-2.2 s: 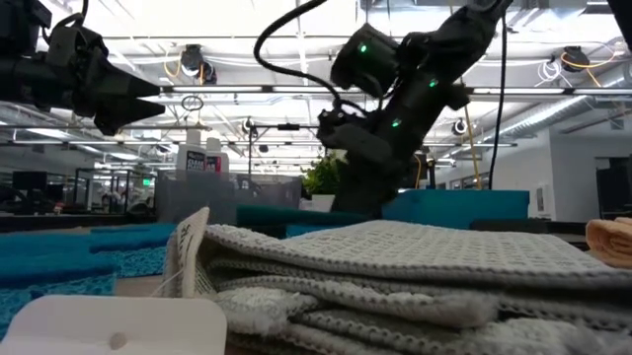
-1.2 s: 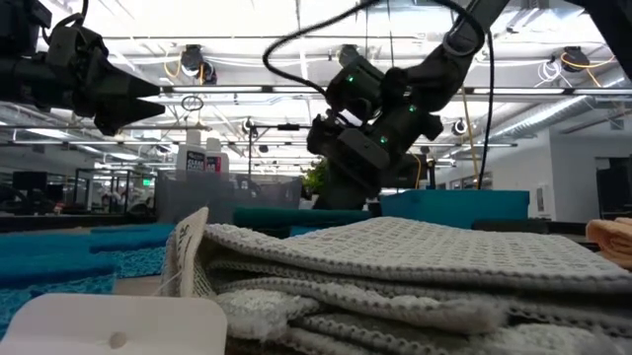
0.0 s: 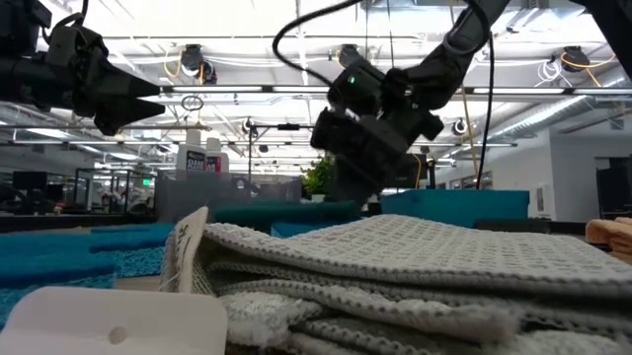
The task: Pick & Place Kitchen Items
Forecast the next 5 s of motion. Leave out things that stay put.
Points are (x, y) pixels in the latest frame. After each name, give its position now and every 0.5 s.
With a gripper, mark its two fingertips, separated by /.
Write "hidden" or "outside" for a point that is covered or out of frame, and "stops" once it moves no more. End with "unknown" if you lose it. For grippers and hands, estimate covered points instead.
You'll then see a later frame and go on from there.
dark green folded cloth: (287, 215) (328, 177) (382, 158) (422, 159) (425, 178) (436, 200) hidden hidden hidden hidden hidden
robot's right gripper: (309, 222)/(308, 223) (340, 148)/(340, 148) (390, 111)/(390, 112) (435, 128)/(435, 128) (428, 168)/(428, 168) (459, 199)/(459, 199) (455, 201)/(463, 201) (437, 191)/(455, 190) (425, 182)/(443, 181) (415, 177)/(429, 181) (455, 133)/(437, 165)

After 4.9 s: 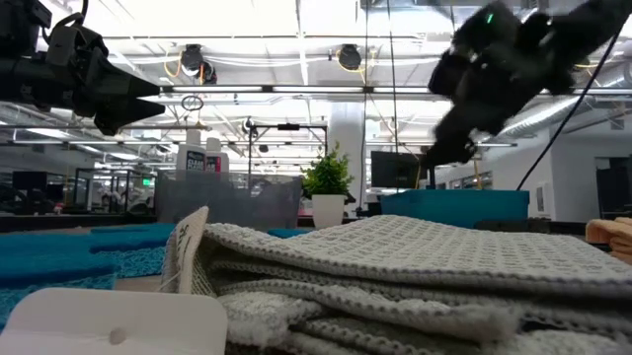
orange folded cloth: (620, 242) (620, 242) (620, 242) (620, 242) (621, 241) (623, 241) (614, 229) (593, 199) (555, 186) (502, 181) (470, 171)
small black block: (511, 230) (511, 230) (511, 230) (511, 230) (511, 230) (511, 230) (509, 230) (504, 230) (491, 229) stops
robot's right gripper: (430, 138)/(418, 165) outside/(602, 199) outside outside outside outside outside (606, 167)/(606, 167) (541, 148)/(541, 148) (491, 137)/(490, 137) (446, 127)/(446, 127)

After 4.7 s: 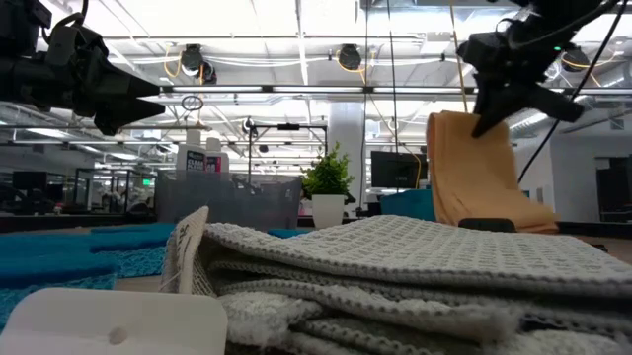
orange folded cloth: (480, 179) (464, 166) (448, 153) (456, 158) (455, 171) (445, 185) (436, 194) hidden hidden hidden hidden
robot's right gripper: (470, 134)/(469, 134) (440, 115)/(440, 115) (447, 104)/(446, 104) (456, 122)/(456, 122) (465, 140)/(465, 140) (444, 164)/(444, 164) (433, 194)/(433, 194) (433, 212)/(433, 212) (429, 208)/(428, 206) (424, 178)/(422, 167) (412, 170)/(416, 163)

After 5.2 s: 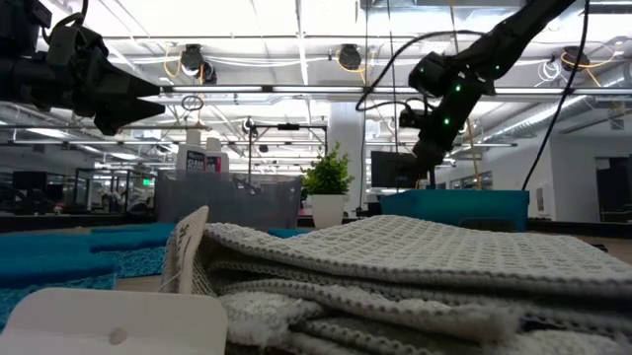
robot's right gripper: (413, 179)/(416, 175) (424, 198)/(424, 197) (429, 210)/(429, 210) (422, 192)/(422, 192) (442, 213)/(442, 213) (435, 198)/(436, 198) (421, 163)/(421, 163) (410, 133)/(410, 134) (416, 114)/(416, 115) (434, 124)/(430, 127) (500, 170)/(466, 184)

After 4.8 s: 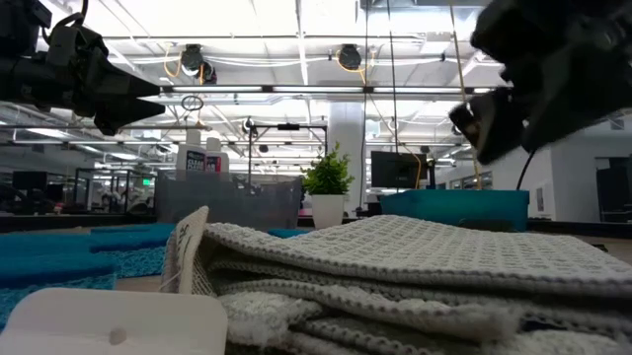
small black block: (487, 229) (487, 229) (487, 229) (484, 216) (460, 158) (502, 168) (565, 197) (589, 211) stops
robot's right gripper: (504, 153)/(471, 165) (495, 193)/(463, 203) (486, 235)/(460, 239) (482, 243)/(481, 243) (455, 154)/(455, 154) (507, 161)/(507, 161) (589, 193)/(589, 193) (592, 207)/(600, 203) (532, 189)/(553, 183) (431, 114)/(433, 121) (411, 83)/(403, 95)

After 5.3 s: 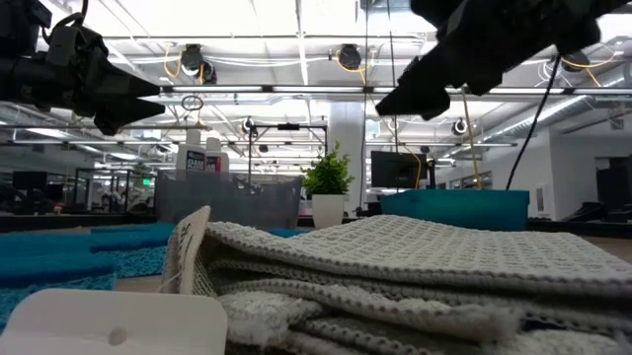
gray waffle dishcloth bundle with tag: (410, 292) (410, 292) (409, 292) (408, 292) (405, 293) (389, 297) (374, 299) (415, 292) (445, 242) (441, 217) (437, 192)
robot's right gripper: (388, 96)/(370, 117) (344, 215)/(331, 217) (331, 206)/(332, 201) (398, 134)/(388, 159) (497, 194)/(477, 231) (494, 233)/(471, 281) (438, 285)/(432, 295) (429, 260)/(429, 260) (442, 183)/(442, 183) (453, 167)/(453, 167) (443, 150)/(443, 150)

